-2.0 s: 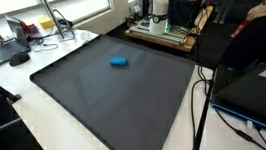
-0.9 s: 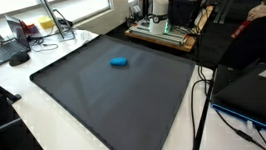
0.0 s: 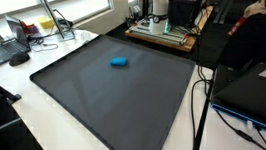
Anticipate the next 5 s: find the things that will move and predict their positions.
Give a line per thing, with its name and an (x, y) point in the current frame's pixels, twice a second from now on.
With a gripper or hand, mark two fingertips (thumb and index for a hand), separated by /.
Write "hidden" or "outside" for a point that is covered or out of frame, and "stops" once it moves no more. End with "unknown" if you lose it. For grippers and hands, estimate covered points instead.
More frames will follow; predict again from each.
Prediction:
teal spoon with black handle: hidden (180, 14) (166, 9) (159, 6) (158, 4) (157, 4) (156, 5) (156, 5) (155, 4) (151, 5) (130, 12)
human hand: outside (176, 1)/(171, 7) (166, 1)/(158, 4) (162, 1)/(154, 5) (163, 1)/(155, 7) (162, 1)/(154, 9) (161, 1)/(154, 9) (161, 1)/(154, 9) (160, 1)/(153, 8) outside (217, 7)/(200, 11)

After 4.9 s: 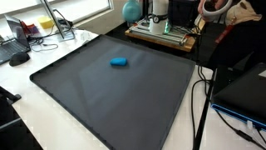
teal spoon with black handle: (132, 10) (121, 22) (120, 24) (120, 32) (120, 45) (125, 52) (128, 57) (129, 59) (129, 61) (130, 61) (133, 60)
gripper: outside (113, 1)/(125, 3) (114, 1)/(125, 2) (112, 15)/(123, 16) (112, 34)/(122, 34) (120, 46)/(130, 46) (123, 45)/(133, 46) (125, 48)/(134, 49) (127, 51)/(136, 52) (130, 51)/(138, 54) (137, 50)/(144, 53)

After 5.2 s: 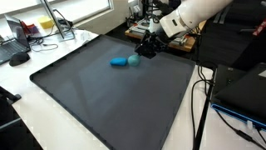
teal spoon with black handle: (135, 60) (137, 59) (131, 58) (122, 56) (114, 50) (110, 48) (109, 49) (108, 49) (109, 46) (109, 49) (104, 46)
gripper: (141, 49)/(147, 53) (143, 49)/(150, 52) (132, 46)/(140, 49) (115, 43)/(125, 43) (103, 37)/(112, 34) (97, 37)/(104, 34) (93, 42)/(99, 38) (96, 40)/(102, 36) (96, 40)/(100, 34) (96, 45)/(98, 40) (94, 47)/(96, 41)

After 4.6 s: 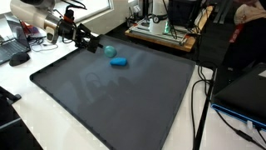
teal spoon with black handle: (108, 50) (103, 44) (99, 39) (105, 37) (111, 36) (112, 36) (114, 39) (117, 46) (119, 53) (120, 57) (120, 58)
gripper: (96, 47)/(98, 41) (92, 45)/(94, 39) (84, 31)/(87, 25) (86, 24)/(91, 19) (97, 25)/(103, 21) (100, 24)/(106, 21) (103, 28)/(110, 27) (107, 38)/(114, 37) (110, 48)/(117, 48) (110, 53)/(117, 53) (110, 56)/(117, 56)

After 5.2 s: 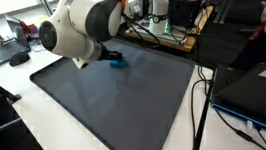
gripper: (109, 56)/(116, 57) (109, 57)/(116, 58) (109, 57)/(116, 58) (110, 55)/(116, 56) (109, 56)/(115, 57) (109, 57)/(115, 58) (109, 60)/(115, 61) (110, 61)/(116, 62) (110, 61)/(116, 62) (108, 59)/(115, 59) (104, 52)/(110, 52)

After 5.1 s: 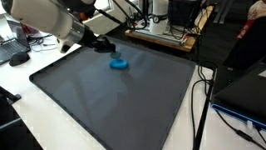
teal spoon with black handle: (115, 55) (112, 52) (114, 55) (114, 55) (115, 54) (116, 53) (115, 52) (113, 55) (111, 59) (110, 58) (109, 55)
gripper: (102, 48)/(109, 48) (100, 43)/(106, 42) (102, 44)/(109, 42) (104, 44)/(110, 42) (103, 41)/(109, 40) (107, 40)/(113, 38) (104, 40)/(109, 37) (102, 48)/(105, 44) (100, 52)/(103, 49) (100, 53)/(102, 49) (98, 50)/(100, 45)

